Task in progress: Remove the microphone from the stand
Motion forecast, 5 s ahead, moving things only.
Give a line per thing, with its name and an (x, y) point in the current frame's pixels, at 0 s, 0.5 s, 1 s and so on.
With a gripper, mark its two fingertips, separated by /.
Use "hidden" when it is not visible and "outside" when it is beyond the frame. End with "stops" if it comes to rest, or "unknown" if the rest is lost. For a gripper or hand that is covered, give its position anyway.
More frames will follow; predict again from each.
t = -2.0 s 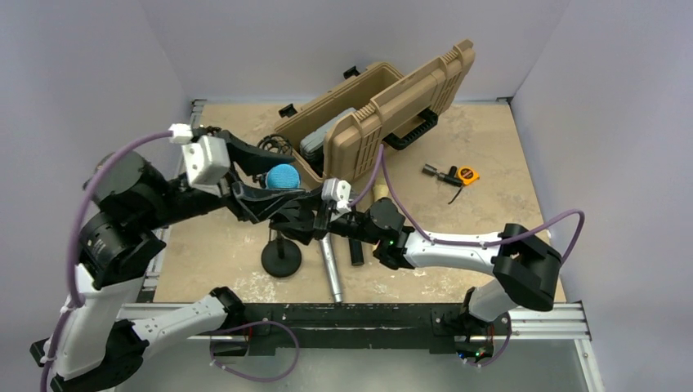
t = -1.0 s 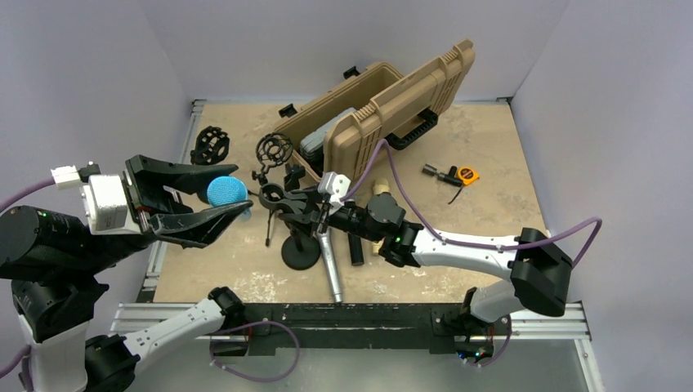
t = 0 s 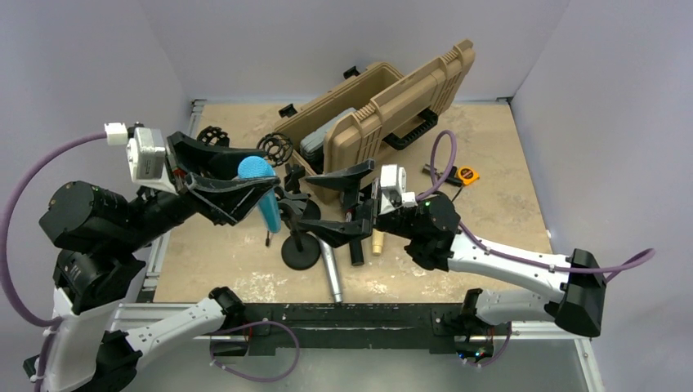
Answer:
blue microphone: (263, 192) (297, 198) (330, 198) (380, 194) (382, 203) (378, 210) (371, 213) (363, 213) stops
robot's left gripper: (268, 152)/(279, 173) (311, 158)/(317, 176) (317, 153)/(327, 187) (247, 138)/(279, 174) (262, 143)/(297, 172) (262, 152)/(297, 179) (250, 155)/(286, 182) (251, 155)/(288, 182) (252, 154)/(289, 180) (251, 154)/(288, 179) (210, 153)/(254, 173)
robot's right gripper: (298, 219)/(305, 178) (293, 213)/(294, 197) (309, 213)/(310, 199) (387, 191)/(392, 186) (382, 204)/(390, 207) (376, 202)/(385, 205) (367, 210)/(376, 211) (359, 207)/(368, 207) (355, 206)/(366, 206) (352, 201)/(369, 201) (383, 159)/(406, 162)

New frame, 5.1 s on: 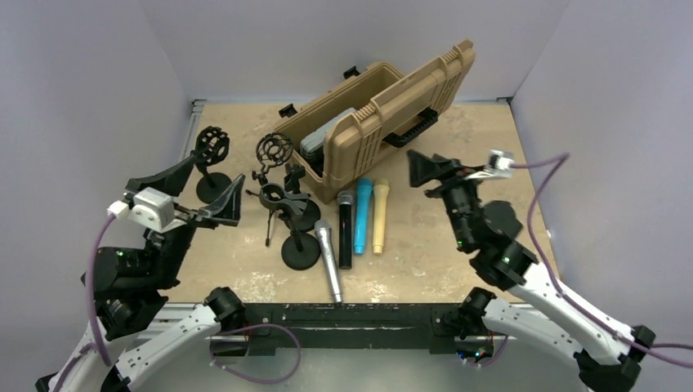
robot's left gripper: (196, 154)/(242, 172) (203, 156)/(247, 173) (203, 162)/(247, 179) (203, 165)/(247, 182) (201, 166)/(245, 182) (204, 167)/(248, 184) (206, 168)/(249, 185) (222, 167)/(263, 185) (226, 167)/(267, 185) (222, 173)/(263, 188) (260, 162)/(293, 171)
robot's right gripper: (410, 150)/(434, 154) (345, 193)/(360, 164) (276, 178)/(298, 160) (269, 188)/(282, 178) (270, 192)/(281, 183) (265, 201)/(276, 193) (270, 212)/(280, 205) (278, 222)/(287, 216) (265, 215)/(292, 199) (277, 192)/(307, 176) (341, 163)/(366, 153)

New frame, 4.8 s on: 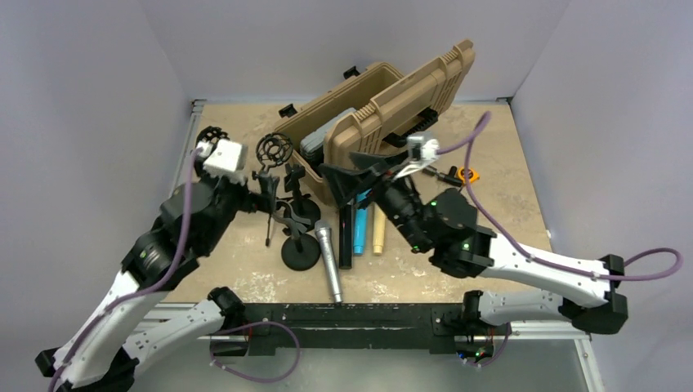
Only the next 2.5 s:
robot's left gripper: (237, 164)/(278, 176) (275, 170)/(297, 178) (290, 181)/(295, 183) (279, 181)/(301, 188) (234, 135)/(272, 149) (191, 146)/(234, 170)
robot's right gripper: (320, 165)/(348, 153) (346, 172)/(371, 162) (357, 172)/(380, 163) (359, 174)/(383, 165) (378, 159)/(409, 160) (474, 133)/(491, 147)

